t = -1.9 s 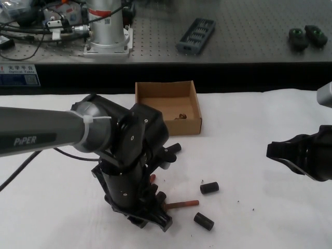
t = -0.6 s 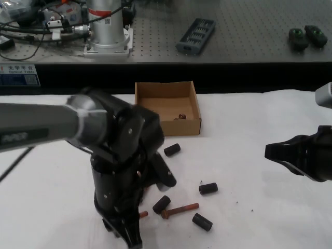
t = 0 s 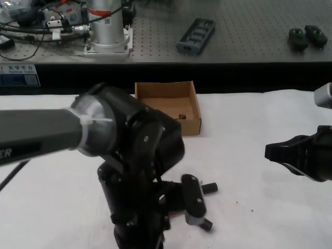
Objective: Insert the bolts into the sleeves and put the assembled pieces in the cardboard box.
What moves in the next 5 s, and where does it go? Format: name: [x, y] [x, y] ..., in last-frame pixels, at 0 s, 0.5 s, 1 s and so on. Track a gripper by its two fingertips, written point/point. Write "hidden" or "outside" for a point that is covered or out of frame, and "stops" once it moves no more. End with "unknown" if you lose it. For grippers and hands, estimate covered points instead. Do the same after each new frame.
robot's left gripper: outside outside outside [143, 194]/[157, 209] [67, 83]/[83, 87] [46, 158]/[62, 160] [53, 189]/[68, 195] [62, 188]/[76, 194] [64, 189]/[78, 195] stops
robot's right gripper: [272, 152]/[272, 152] [271, 152]/[271, 152] [266, 155]/[266, 155] [244, 201]/[244, 201] [227, 181]/[233, 174] [195, 240]/[201, 229] outside outside outside outside [180, 245]/[181, 241]

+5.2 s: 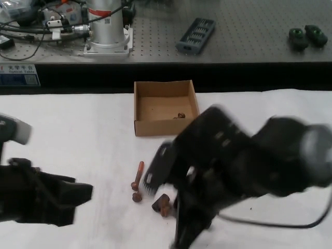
rusty bolt: [176, 213] [216, 172] [224, 134] [237, 126] [236, 126] [236, 126] [235, 126] [235, 126] [236, 125] [231, 121] [206, 112]
black sleeve: [161, 203] [161, 203] [161, 203] [161, 203] hidden hidden hidden hidden [163, 208] [167, 188] [167, 168]
rusty bolt: [179, 209] [179, 209] [179, 209] [179, 209] [181, 212] [184, 215] stops
robot's left gripper: [77, 198]/[90, 203] [121, 199]/[133, 205] [158, 191]/[169, 198] [151, 198]/[162, 206] [159, 214]/[167, 221] [152, 217]/[159, 224] [152, 209]/[160, 217] [152, 213]/[160, 221] [154, 214]/[159, 220] [157, 187]/[163, 191] [163, 190]/[170, 193]
robot's right gripper: [177, 206]/[179, 203] [218, 170]/[221, 168] [225, 137]/[228, 135] [236, 130]/[239, 128] [236, 130]/[239, 129] [236, 130]/[239, 129] [236, 130]/[239, 129] [235, 129]/[239, 128] [235, 128]/[238, 126] [237, 104]/[240, 104] [191, 101]/[193, 102]

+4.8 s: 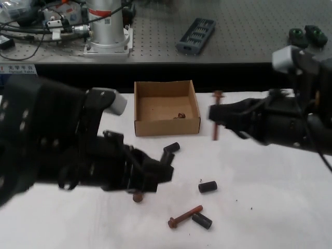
rusty bolt: [217, 115] [191, 107] [190, 118] [186, 129] [184, 131] [180, 131] [178, 135] [175, 140] [173, 145] stops
black sleeve: [166, 162] [169, 176] [173, 178] [175, 176] [171, 171] [165, 184] [165, 189] [169, 186] [170, 184] [170, 179] [170, 168]
robot's left gripper: [152, 176]/[159, 179] [164, 196]/[169, 199] [171, 187]/[176, 190] [170, 194]/[175, 197] [165, 188]/[170, 190] [166, 210]/[170, 212] [164, 209]/[168, 211] [169, 205]/[173, 207] [168, 202]/[172, 204] [168, 201]/[172, 202] [167, 184]/[171, 183]
robot's right gripper: [199, 110]/[201, 110] [190, 107]/[192, 108] [192, 117]/[193, 118] [182, 130]/[184, 130] [180, 129]/[181, 129] [178, 126]/[180, 126] [175, 130]/[176, 131] [169, 137]/[171, 137] [170, 140]/[171, 140] [168, 144]/[169, 145] [167, 145]/[168, 146]

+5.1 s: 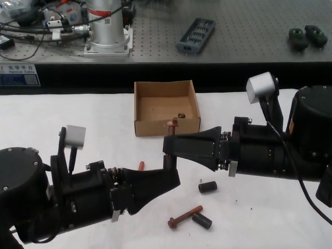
rusty bolt: [171, 147] [169, 129] [168, 111] [166, 96] [161, 96] [155, 95] [153, 121] [154, 121] hidden hidden hidden
black sleeve: [170, 166] [170, 138] [170, 110] [169, 87] [164, 89] [159, 90] [155, 120] [158, 120] hidden hidden hidden
robot's left gripper: [168, 184]/[171, 184] [165, 179]/[169, 180] [168, 106]/[174, 107] [158, 108]/[163, 108] [161, 95]/[166, 95] [157, 102]/[162, 103] [150, 113]/[159, 115] [152, 113]/[162, 120] [170, 141]/[177, 151] [167, 142]/[173, 152] [165, 146]/[171, 155]
robot's right gripper: [167, 146]/[168, 147] [185, 136]/[189, 140] [194, 146]/[199, 152] [211, 172]/[212, 172] [240, 198]/[241, 198] [229, 226]/[230, 226] [223, 234]/[224, 234] [224, 184]/[225, 184] [259, 113]/[260, 113] [257, 121]/[257, 121] [255, 122]/[255, 122]

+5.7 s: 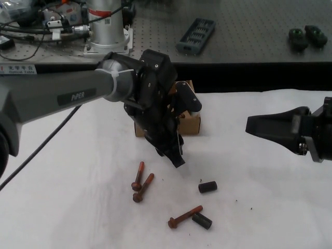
robot's left gripper: [173, 151]/[178, 160] [172, 155]/[176, 160] [164, 152]/[168, 156] [171, 149]/[175, 153] [172, 147]/[176, 151] [213, 159]/[216, 163] [173, 138]/[182, 146] [165, 140]/[174, 152] [164, 146]/[172, 157] [169, 151]/[176, 164] [172, 155]/[175, 161]

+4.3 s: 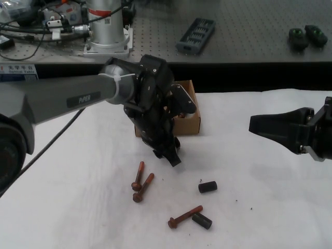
black sleeve: [172, 148] hidden hidden [163, 151] hidden hidden hidden hidden hidden hidden hidden
robot's left gripper: [167, 151]/[174, 163] [170, 152]/[176, 164] [172, 155]/[175, 161] [157, 142]/[163, 146] [136, 167]/[142, 170] [113, 234]/[118, 238] [111, 235]/[117, 240] [107, 234]/[115, 243] [107, 234]/[113, 240] [112, 190]/[119, 194] [79, 177]/[88, 180]
robot's right gripper: [257, 122]/[258, 122] [257, 125]/[258, 125] [257, 125]/[258, 125] [257, 125]/[258, 126] [223, 165]/[224, 165] [208, 179]/[208, 179] [209, 178]/[209, 178] [209, 178]/[209, 178] [207, 174]/[208, 175] [215, 183]/[216, 183] [205, 182]/[213, 184]

